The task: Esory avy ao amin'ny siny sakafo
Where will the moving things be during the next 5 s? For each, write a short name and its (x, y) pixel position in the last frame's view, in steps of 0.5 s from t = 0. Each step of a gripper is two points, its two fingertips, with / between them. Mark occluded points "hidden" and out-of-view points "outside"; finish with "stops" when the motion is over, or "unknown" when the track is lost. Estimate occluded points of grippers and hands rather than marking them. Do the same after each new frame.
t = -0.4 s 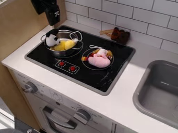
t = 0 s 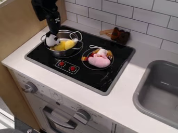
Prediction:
panda plush toy: (52, 38) (52, 38) (52, 38) (52, 38) (52, 38) (51, 39) (51, 39) (49, 35) (50, 25) (63, 38) (76, 52)
black robot gripper: (56, 34)/(52, 32) (58, 36)/(53, 32) (60, 38)/(54, 32) (62, 40)/(55, 32) (60, 42)/(53, 34) (56, 43)/(49, 36) (54, 42)/(49, 36) (52, 37)/(48, 33) (53, 26)/(48, 22) (68, 39)/(63, 35) (81, 54)/(76, 49)

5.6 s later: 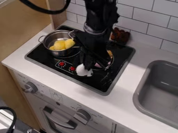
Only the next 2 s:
panda plush toy: (82, 66) (77, 68) (76, 71) (69, 77) (69, 77)
black robot gripper: (88, 69)/(83, 63) (81, 73)/(76, 66) (81, 76)/(72, 67) (84, 78)/(66, 65) (84, 77)/(66, 64)

